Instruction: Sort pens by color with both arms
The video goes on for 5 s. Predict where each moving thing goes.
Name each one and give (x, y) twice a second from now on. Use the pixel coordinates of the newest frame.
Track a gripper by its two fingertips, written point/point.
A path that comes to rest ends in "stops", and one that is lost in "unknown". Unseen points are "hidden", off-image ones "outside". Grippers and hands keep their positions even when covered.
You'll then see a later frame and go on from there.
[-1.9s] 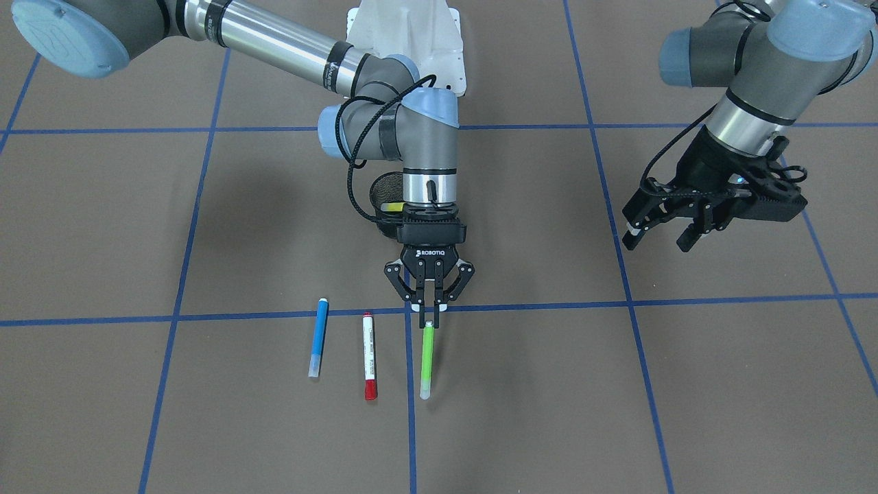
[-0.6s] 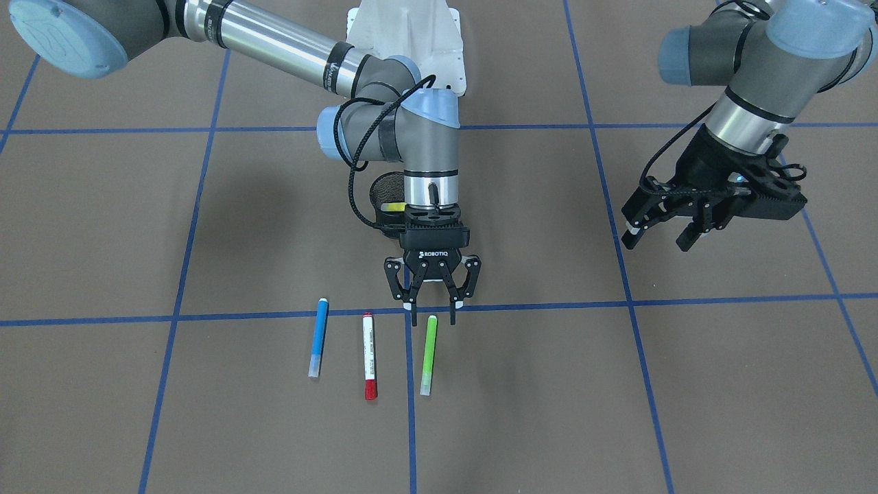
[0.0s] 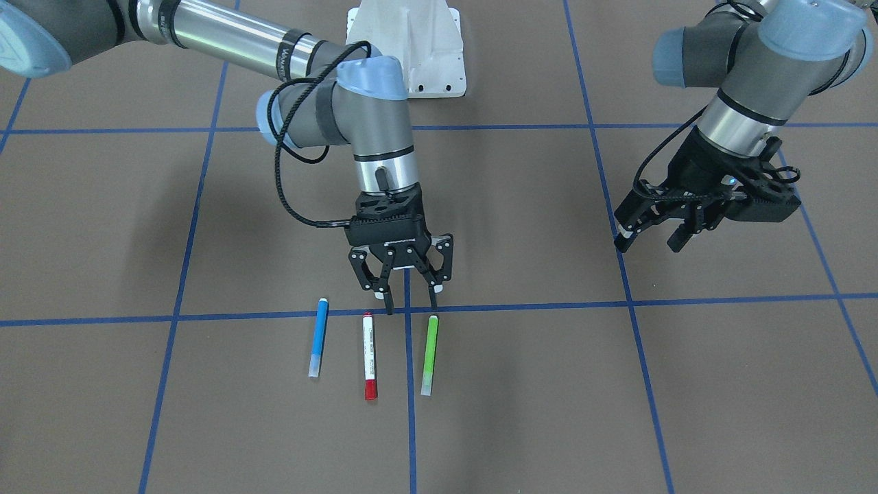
robot's left gripper: (659, 248)/(610, 250) (582, 219)/(532, 227) (490, 209)/(443, 225) (446, 200)/(400, 221) (428, 195)/(384, 216) (420, 198)/(385, 216) (417, 194)/(386, 211) (418, 193)/(388, 208) (417, 199)/(389, 213) (413, 202)/(390, 214) (406, 206)/(397, 210)
robot's right gripper: (407, 306)/(367, 311) (269, 295)/(221, 298) (169, 302)/(119, 297) (155, 309)/(106, 301) stops

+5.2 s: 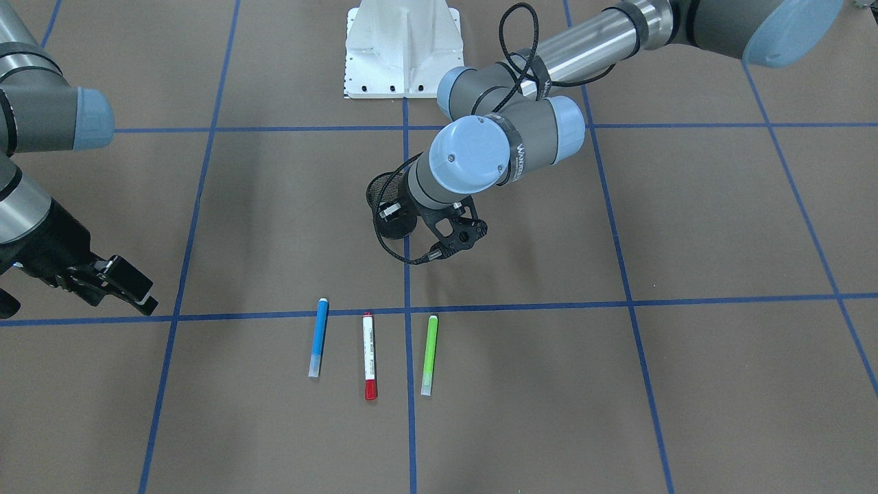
yellow highlighter pen: hidden hidden (397, 197) (437, 244) (478, 291) (490, 315) (482, 322) (487, 339) (492, 357) (491, 364) (488, 366)
robot's left gripper: (405, 205)/(397, 209) (402, 193)/(393, 197) (417, 191)/(408, 195) (459, 232)/(450, 235) (511, 283)/(501, 286) (498, 289)/(488, 290) (491, 305)/(482, 306) (502, 328)/(493, 331) (503, 337)/(495, 340) (498, 346)/(490, 348) (494, 343)/(486, 345)

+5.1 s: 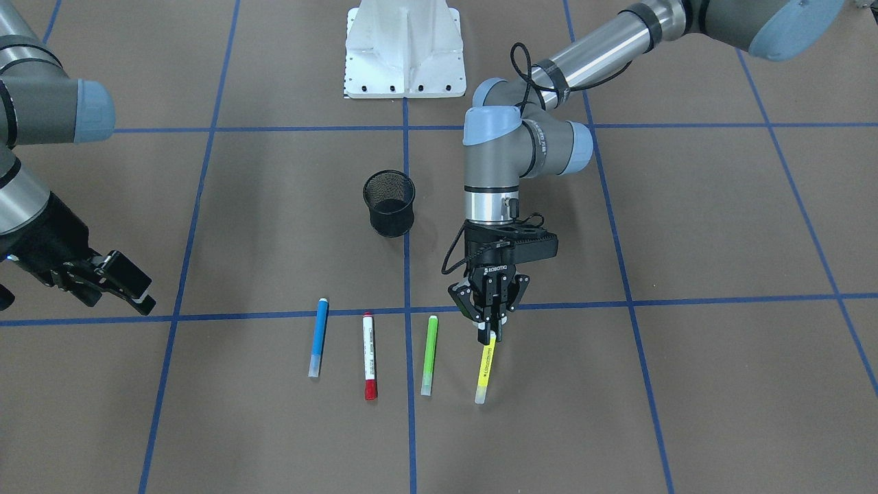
yellow highlighter pen: (487, 366) (480, 363) (472, 359) stops
robot's left gripper: (493, 342)/(485, 344) (498, 333)/(469, 340) (496, 311)/(448, 321) (570, 284)/(515, 289) (720, 269)/(661, 265) (834, 239)/(774, 230) outside/(833, 203) outside/(838, 191) outside/(840, 191) outside/(844, 188) outside/(850, 181)
robot's right gripper: (149, 310)/(99, 302) (149, 310)/(99, 303) (151, 310)/(101, 302) (137, 313)/(84, 308) (84, 312)/(23, 316) outside outside outside outside outside outside

